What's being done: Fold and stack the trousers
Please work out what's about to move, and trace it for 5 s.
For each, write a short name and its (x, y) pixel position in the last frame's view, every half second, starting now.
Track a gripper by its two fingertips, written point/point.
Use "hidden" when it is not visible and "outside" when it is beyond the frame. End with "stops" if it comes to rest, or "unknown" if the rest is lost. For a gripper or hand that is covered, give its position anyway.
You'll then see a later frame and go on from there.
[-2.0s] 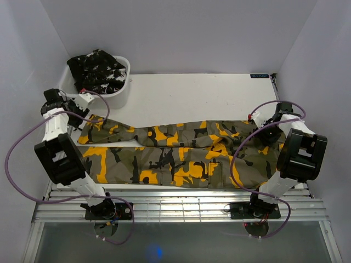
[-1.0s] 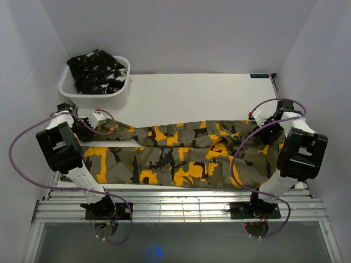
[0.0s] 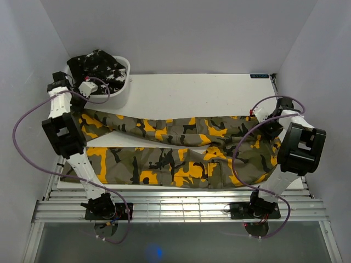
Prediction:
orange camouflage trousers: (184, 151) (185, 150) (185, 150) (181, 150) (180, 150) (180, 150) (180, 150) (181, 150) (182, 161) stops
robot's left gripper: (80, 111)/(82, 112) (76, 115)/(88, 121) (96, 131)/(102, 130) (68, 138)/(72, 137) (69, 125)/(82, 130) (89, 170)/(100, 174) (68, 121)/(81, 125) (90, 130)/(99, 130) (74, 145)/(83, 146) (78, 105)/(85, 113) (90, 122)/(93, 127)
robot's right gripper: (269, 139)/(272, 135) (275, 139)/(278, 136) (273, 135)/(273, 134) (274, 140)/(274, 140) (279, 136)/(285, 130) (272, 178)/(275, 174) (275, 124)/(279, 121) (256, 135)/(259, 133) (263, 151)/(266, 147) (275, 129)/(281, 120) (276, 139)/(281, 130)

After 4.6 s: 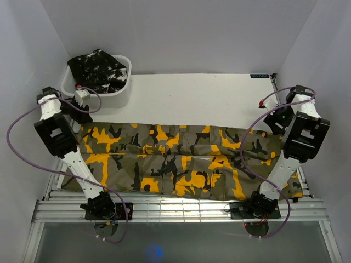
orange camouflage trousers: (182, 162) (182, 162) (182, 160) (183, 153) (183, 161) (191, 169) (191, 162) (181, 141) (183, 140) (189, 147) (193, 152)
robot's left gripper: (86, 112)/(92, 120) (91, 124)/(93, 127) (93, 128)/(93, 128) (89, 119)/(89, 119) (71, 105)/(71, 105) (82, 177)/(82, 177) (85, 186)/(85, 186) (78, 132)/(78, 132) (65, 82)/(65, 82) (66, 143)/(72, 146) (52, 137)/(64, 140)
robot's right gripper: (275, 134)/(281, 125) (275, 139)/(281, 130) (276, 139)/(278, 136) (280, 114)/(280, 114) (287, 109)/(287, 108) (296, 164)/(296, 164) (287, 165)/(287, 165) (280, 140)/(280, 140) (280, 125)/(280, 125) (275, 167)/(275, 167) (288, 165)/(288, 165)

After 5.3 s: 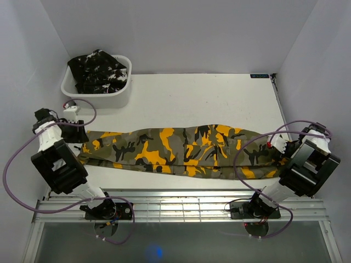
robot's left gripper: (80, 139)/(88, 140) (86, 140)/(94, 141) (87, 142)/(94, 142) (85, 148)/(93, 148) (83, 149)/(92, 148) (86, 142)/(86, 142) (81, 131)/(83, 131) (76, 138)/(83, 140) (77, 154)/(83, 154) (76, 158)/(85, 156) (85, 159)/(93, 156)
robot's right gripper: (292, 162)/(292, 162) (295, 153)/(295, 153) (295, 154)/(295, 154) (295, 154)/(295, 154) (295, 154)/(295, 154) (295, 154)/(295, 154) (294, 155)/(294, 155) (293, 156)/(293, 156) (291, 156)/(291, 156) stops

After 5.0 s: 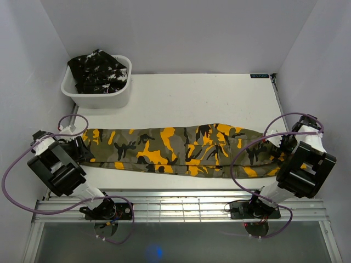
robot's left gripper: (85, 159)/(93, 156) (84, 163)/(91, 159) (81, 164)/(89, 159) (80, 164)/(88, 159) (66, 153)/(75, 151) (85, 149)/(91, 151) (85, 147)/(91, 150) (82, 152)/(84, 155) (71, 158)/(76, 162) (72, 156)/(77, 159) (74, 155)/(80, 157)
robot's right gripper: (290, 155)/(290, 155) (290, 155)/(290, 155) (293, 153)/(293, 153) (293, 159)/(294, 157) (282, 157)/(287, 142) (234, 164)/(233, 157) (230, 164)/(231, 163) (231, 159)/(231, 159) stops

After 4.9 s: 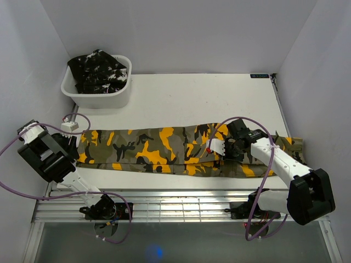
orange camouflage trousers: (193, 151) (193, 151) (193, 151) (193, 152) (196, 159) (193, 153) (190, 146) (188, 142) stops
robot's left gripper: (74, 155)/(79, 157) (77, 157)/(82, 159) (79, 156)/(79, 156) (72, 147)/(72, 147) (82, 167)/(82, 167) (78, 163)/(78, 163) (71, 128)/(83, 133) (106, 144)/(114, 148) (105, 148)/(114, 150) stops
robot's right gripper: (231, 158)/(231, 158) (231, 158)/(231, 158) (231, 156)/(231, 156) (234, 155)/(234, 155) (237, 181)/(237, 181) (233, 177)/(233, 177) (217, 163)/(219, 148) (266, 150)/(271, 142) (272, 160)/(274, 152) (278, 154)/(280, 147) (278, 151)/(281, 144)

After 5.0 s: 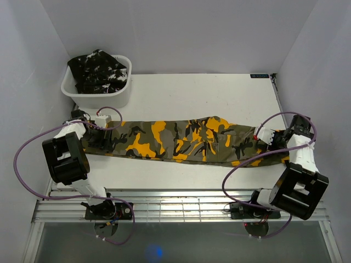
robot's left gripper: (103, 148)/(112, 150) (102, 149)/(111, 151) (101, 149)/(111, 151) (101, 149)/(110, 151) (99, 149)/(107, 151) (98, 151)/(103, 152) (96, 133)/(106, 135) (103, 140)/(111, 140) (94, 154)/(101, 152) (158, 130)/(162, 141) (192, 146)/(195, 156)
robot's right gripper: (279, 150)/(281, 143) (277, 154)/(280, 143) (276, 159)/(278, 149) (277, 156)/(278, 154) (281, 148)/(281, 148) (283, 163)/(283, 163) (293, 146)/(299, 130) (258, 148)/(264, 140) (257, 157)/(263, 151) (223, 105)/(228, 100) (210, 121)/(215, 116)

